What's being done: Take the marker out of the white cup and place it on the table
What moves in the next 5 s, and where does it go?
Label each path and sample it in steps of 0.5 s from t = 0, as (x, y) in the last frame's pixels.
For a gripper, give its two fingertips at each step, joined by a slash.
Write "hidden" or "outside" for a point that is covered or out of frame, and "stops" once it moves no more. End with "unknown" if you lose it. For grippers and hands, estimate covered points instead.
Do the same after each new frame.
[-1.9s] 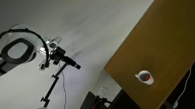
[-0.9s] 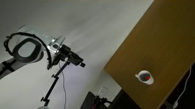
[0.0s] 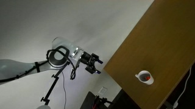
gripper: (100, 72)/(102, 63) (104, 74)/(106, 65) (106, 75)/(109, 65) (110, 75)/(114, 64) (117, 77)/(123, 67) (125, 79)/(131, 69) (130, 82)/(137, 72) (138, 87)/(145, 77) (142, 84)/(148, 73) (143, 83)/(150, 73) (145, 84)/(151, 75)

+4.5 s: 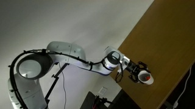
marker with red cap: (147, 79) (147, 79) (147, 79) (148, 79) (148, 79) (146, 77) (142, 75) (137, 72) (130, 66) (125, 60) (121, 60)
gripper: (143, 83)/(149, 73) (145, 84)/(151, 75) (148, 83)/(152, 77) (150, 82)/(153, 78) (151, 80)/(153, 78) (150, 78)/(151, 76) (144, 76)/(146, 73) (139, 73)/(140, 71) (133, 66)/(134, 64) (127, 61)/(128, 59) (125, 60)/(125, 58)

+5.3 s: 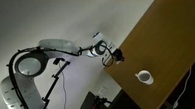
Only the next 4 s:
marker with red cap: (120, 61) (120, 61) (124, 60) (125, 61) (126, 64) (127, 67) (128, 70) (128, 73) (129, 75)
gripper: (124, 60)/(124, 59) (123, 61)/(124, 59) (128, 59)/(128, 57) (129, 60)/(129, 58) (130, 64)/(131, 63) (132, 67)/(132, 66) (131, 66)/(132, 61) (128, 57)/(129, 52) (127, 55)/(128, 49)

